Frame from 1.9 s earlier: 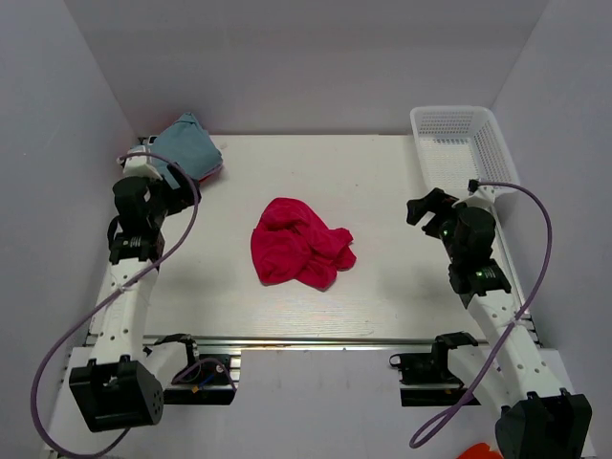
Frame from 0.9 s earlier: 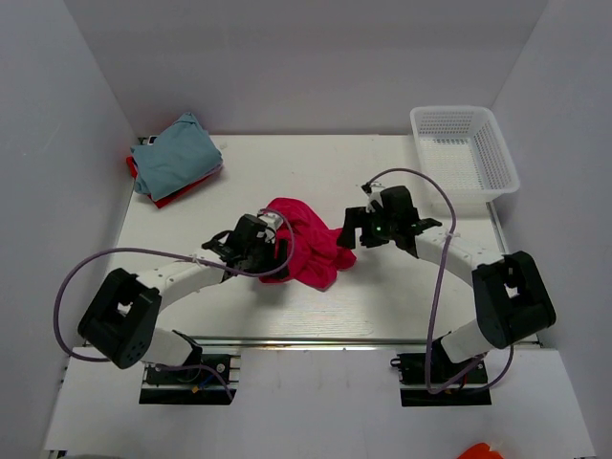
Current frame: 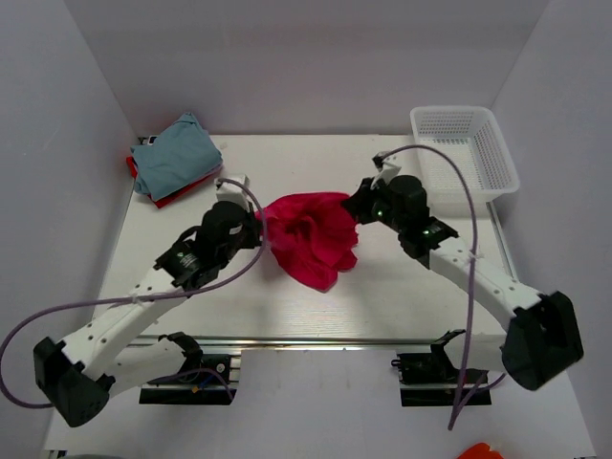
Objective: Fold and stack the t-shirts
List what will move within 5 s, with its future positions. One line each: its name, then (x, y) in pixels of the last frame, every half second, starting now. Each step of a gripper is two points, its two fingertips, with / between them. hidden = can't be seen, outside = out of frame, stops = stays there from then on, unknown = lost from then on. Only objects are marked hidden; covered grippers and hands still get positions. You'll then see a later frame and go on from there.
crimson t-shirt: (311, 234) (313, 201) (293, 185) (313, 207) (289, 213) (296, 219) (318, 256) (319, 280) (316, 257) (319, 249) (316, 246)
robot's left gripper: (260, 224)/(260, 224) (188, 179)/(188, 179) (106, 161)/(106, 161) (60, 126)/(60, 126) (70, 127)/(70, 127) (99, 141)/(99, 141) (129, 172)/(129, 172) (204, 185)/(204, 185) (220, 191)/(220, 191) (217, 173)/(217, 173) (206, 162)/(233, 151)
robot's right gripper: (343, 202)/(343, 202) (423, 129)/(423, 129) (504, 91)/(504, 91) (581, 112)/(581, 112) (556, 118)/(556, 118) (544, 160)/(544, 160) (577, 199)/(577, 199) (457, 182)/(457, 182) (429, 194)/(429, 194) (425, 168)/(425, 168) (396, 143)/(409, 145)

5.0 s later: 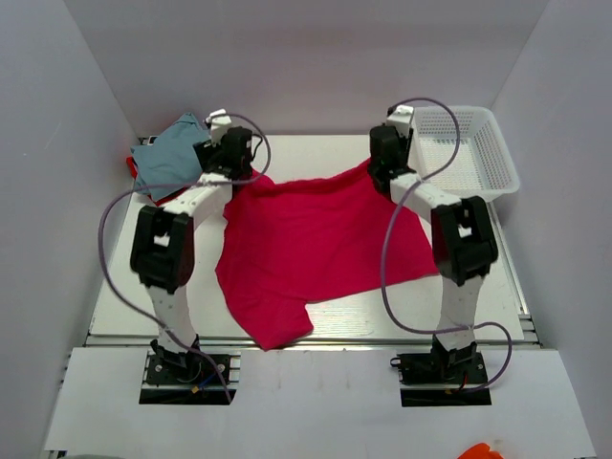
crimson t-shirt: (316, 246) (316, 244) (316, 244) (316, 244) (315, 228) (315, 222) stops
robot's left gripper: (206, 162)/(233, 151) (209, 168)/(238, 160) (228, 226)/(257, 221) (243, 207)/(269, 202) (246, 184)/(272, 180) (247, 177)/(273, 174) (238, 202)/(267, 198) (246, 308)/(271, 303) (255, 327)/(277, 322) (269, 313)/(269, 313) (273, 298)/(273, 298)
robot's right gripper: (396, 143)/(409, 145) (379, 149)/(408, 150) (378, 208)/(407, 212) (373, 222)/(400, 227) (375, 214)/(401, 220) (370, 207)/(396, 212) (374, 200)/(400, 206) (393, 213)/(419, 226) (400, 231)/(426, 245) (417, 254)/(438, 267) (423, 266)/(423, 266)

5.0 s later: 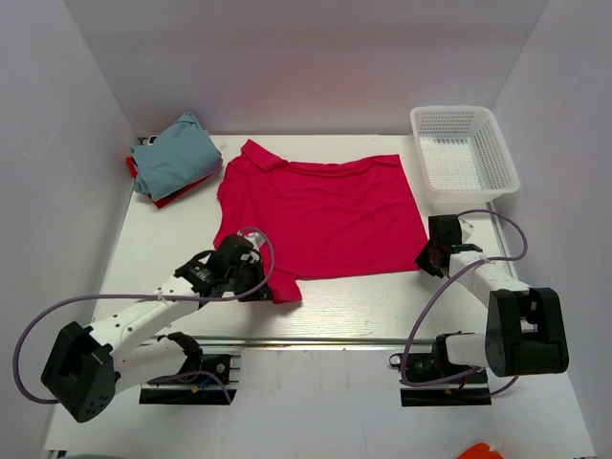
crimson t-shirt: (315, 220) (315, 219) (316, 214) (317, 204) (317, 198) (318, 195) (318, 195) (318, 196) (311, 222) (306, 244) (305, 248)
robot's left gripper: (273, 298)/(273, 298) (276, 287)/(276, 287) (272, 245)/(272, 245) (261, 214)/(261, 214) (263, 184)/(263, 184) (252, 186)/(256, 184) (244, 179)/(268, 174) (241, 221)/(265, 215) (222, 259)/(248, 248) (217, 277)/(245, 266) (239, 265)/(265, 258)
robot's right gripper: (423, 266)/(423, 266) (423, 262)/(423, 262) (420, 249)/(420, 249) (419, 219)/(419, 219) (419, 197)/(419, 197) (415, 191)/(416, 191) (387, 189)/(412, 194) (374, 202)/(400, 206) (374, 230)/(399, 238) (366, 267)/(389, 271) (364, 252)/(387, 255)

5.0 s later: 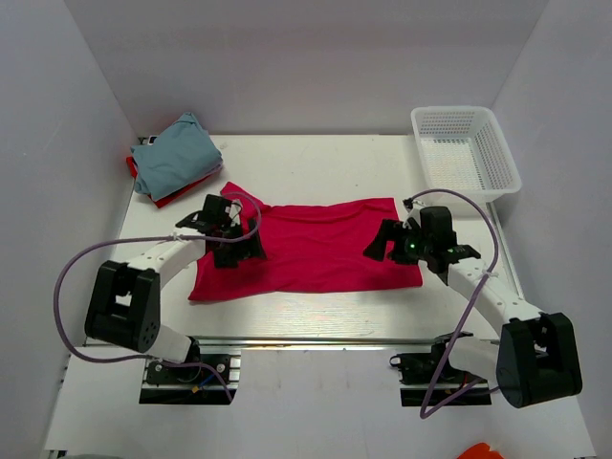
robot's left gripper: (239, 265)/(265, 258) (259, 245)/(284, 240) (281, 224)/(305, 224) (252, 227)/(280, 227) (260, 245)/(268, 245) (271, 237)/(271, 237) (284, 241)/(284, 241) (273, 227)/(296, 234) (267, 216)/(295, 222) (270, 239)/(296, 245) (277, 227)/(302, 234)

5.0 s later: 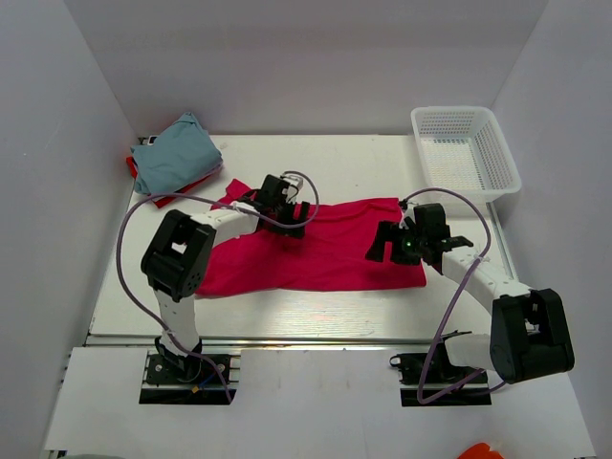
robot's left gripper: (277, 227)/(302, 234) (269, 204)/(296, 209) (217, 197)/(245, 195) (226, 192)/(244, 191) (228, 192)/(244, 191) (222, 193)/(234, 192) (232, 192)/(232, 192) (228, 190)/(228, 190) (222, 177)/(224, 177) (224, 177)/(224, 177) (229, 187)/(229, 187)
robot's right gripper: (366, 256)/(390, 258) (369, 227)/(394, 230) (371, 223)/(397, 225) (375, 220)/(402, 223) (374, 223)/(401, 225) (374, 223)/(400, 226) (373, 223)/(400, 226) (378, 215)/(406, 219) (378, 218)/(405, 222) (378, 217)/(405, 220) (374, 199)/(400, 208)

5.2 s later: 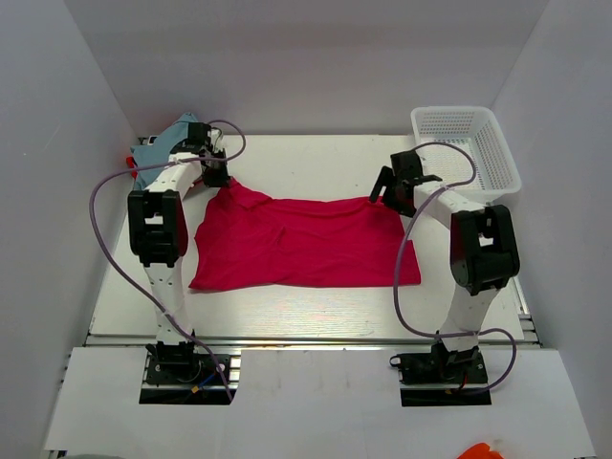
crimson t-shirt: (302, 240) (302, 240) (302, 240) (303, 241) (306, 244) (309, 249) (310, 253) stops
robot's left gripper: (229, 186)/(229, 186) (229, 185)/(229, 185) (229, 185)/(229, 185) (228, 183)/(228, 183) (223, 220)/(223, 220) (216, 237)/(216, 237) (212, 260)/(212, 260) (213, 264)/(213, 264) (214, 223)/(214, 223) (207, 235)/(207, 235) (209, 256)/(209, 256)
robot's right gripper: (375, 201)/(399, 211) (372, 197)/(394, 208) (378, 194)/(390, 200) (387, 198)/(387, 198) (397, 191)/(397, 191) (402, 199)/(402, 199) (403, 203)/(403, 203) (406, 223)/(406, 223) (402, 194)/(402, 194) (406, 213)/(406, 213) (407, 230)/(408, 230)

